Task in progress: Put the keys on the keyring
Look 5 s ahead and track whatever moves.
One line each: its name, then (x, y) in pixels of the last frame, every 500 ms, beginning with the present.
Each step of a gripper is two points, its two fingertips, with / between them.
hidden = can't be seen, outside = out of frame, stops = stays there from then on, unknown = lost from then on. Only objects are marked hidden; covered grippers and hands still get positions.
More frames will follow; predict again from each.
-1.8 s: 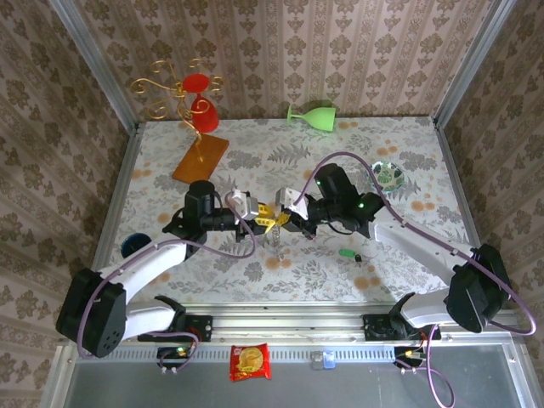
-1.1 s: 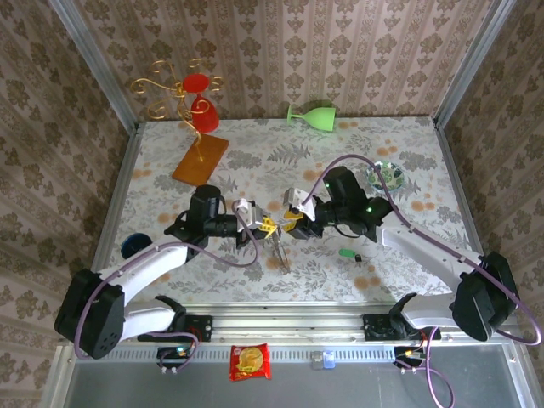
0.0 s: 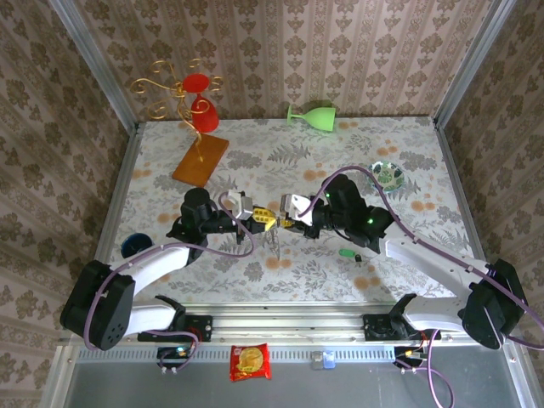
robot's right gripper: (281, 221)/(282, 215) (279, 221)/(279, 220) (282, 226)/(284, 217) (276, 225)/(279, 216) (275, 222)/(276, 221) (278, 226)/(278, 225) (281, 231)/(282, 223) (280, 227)/(283, 216) (275, 222)/(277, 216) (277, 223)/(277, 223) (279, 232)/(279, 222)

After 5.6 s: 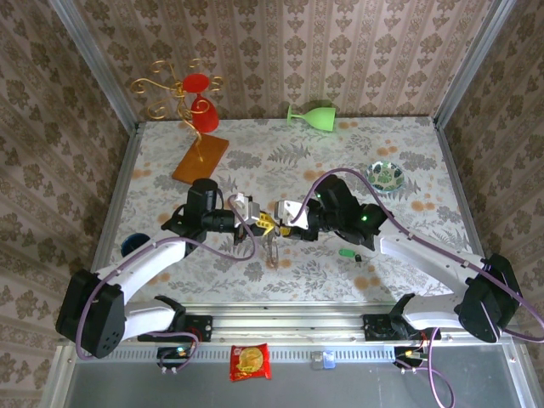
large metal keyring plate: (273, 247) (275, 245) (271, 246) (270, 239) (270, 242) (263, 241) (272, 238) (281, 236) (249, 222) (230, 215) (247, 223)
robot's left gripper: (274, 224)/(274, 225) (274, 225)/(274, 225) (274, 221)/(274, 222) (275, 219)/(275, 219) (275, 216)/(275, 216) (275, 215)/(275, 215) (273, 217)/(273, 217) (268, 207)/(271, 222) (203, 170)/(225, 180) (166, 177)/(191, 178) (174, 180)/(197, 181)
robot's right gripper: (280, 229)/(281, 216) (280, 224)/(280, 223) (276, 226)/(276, 224) (285, 228)/(289, 212) (278, 229)/(283, 214) (271, 226)/(274, 216) (280, 222)/(281, 221) (283, 217)/(284, 217) (258, 205)/(258, 205) (234, 197)/(235, 196) (283, 223)/(283, 222)

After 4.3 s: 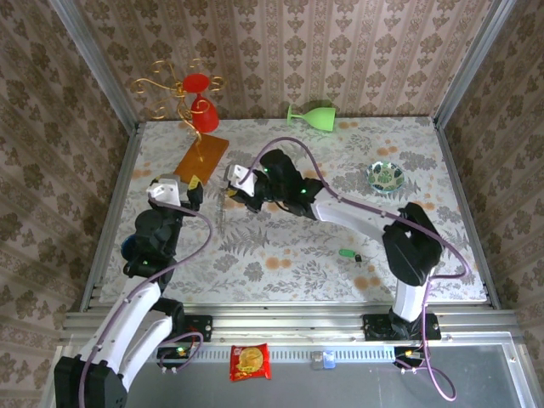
large metal keyring plate: (223, 212) (240, 220) (258, 228) (269, 232) stops
robot's left gripper: (169, 175)/(194, 177) (171, 180)/(195, 180) (177, 181)/(200, 183) (186, 181)/(209, 184) (200, 182)/(221, 187) stops
robot's right gripper: (229, 191)/(230, 190) (265, 216)/(265, 215) (297, 227)/(297, 226) (311, 222)/(313, 212) (296, 238)/(296, 228) (289, 232)/(293, 225) (292, 235)/(297, 229) (295, 238)/(299, 234) (294, 238)/(297, 234) stops

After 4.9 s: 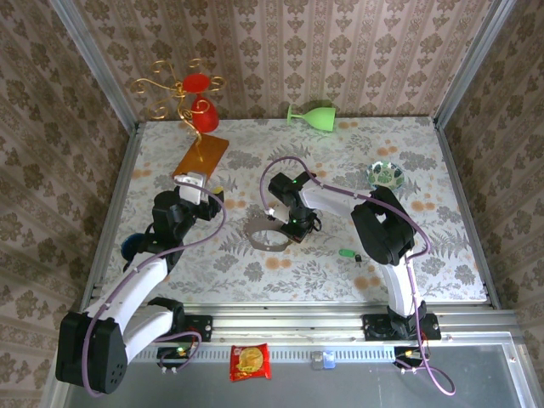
robot's left gripper: (198, 182)/(219, 188) (203, 181)/(223, 190) (237, 190)/(247, 208) (258, 209)/(262, 223) (263, 215)/(265, 224) (265, 221)/(266, 226) stops
robot's right gripper: (297, 239)/(297, 238) (292, 224)/(292, 223) (279, 209)/(279, 208) (274, 216)/(274, 216) (270, 223)/(270, 222) (268, 223)/(268, 223) (269, 227)/(270, 216) (274, 228)/(274, 219) (270, 226)/(270, 222) (267, 226)/(267, 226) (277, 227)/(277, 219)

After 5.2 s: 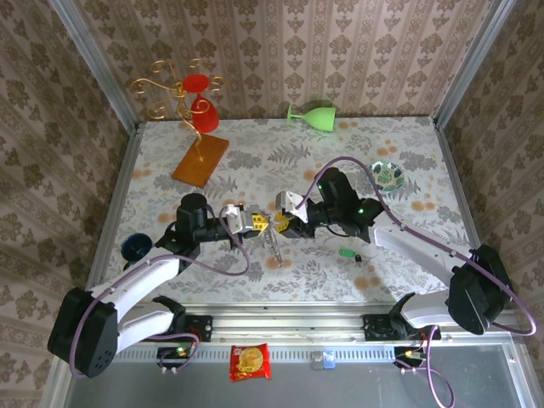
key with green tag: (350, 255) (350, 255) (350, 255) (350, 255) (350, 255) (350, 255) (348, 256) (344, 258) (345, 258) (342, 255) (320, 241)
robot's right gripper: (275, 228)/(275, 220) (271, 222)/(271, 221) (269, 225)/(269, 224) (302, 216)/(308, 209) (346, 245)/(358, 247) (357, 248)/(368, 253) (348, 255)/(355, 257) (346, 254)/(352, 256) (349, 257)/(353, 258) (351, 257)/(351, 257) (334, 229)/(334, 229)

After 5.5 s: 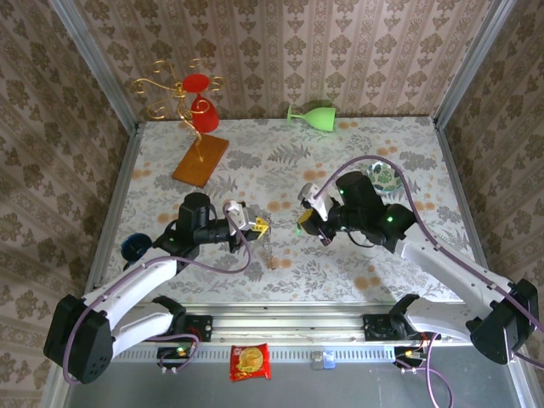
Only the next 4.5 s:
key with green tag: (298, 227) (284, 231) (277, 232) stops
robot's right gripper: (299, 222)/(299, 222) (284, 229)/(284, 228) (277, 231)/(277, 231) (277, 228)/(277, 228) stops

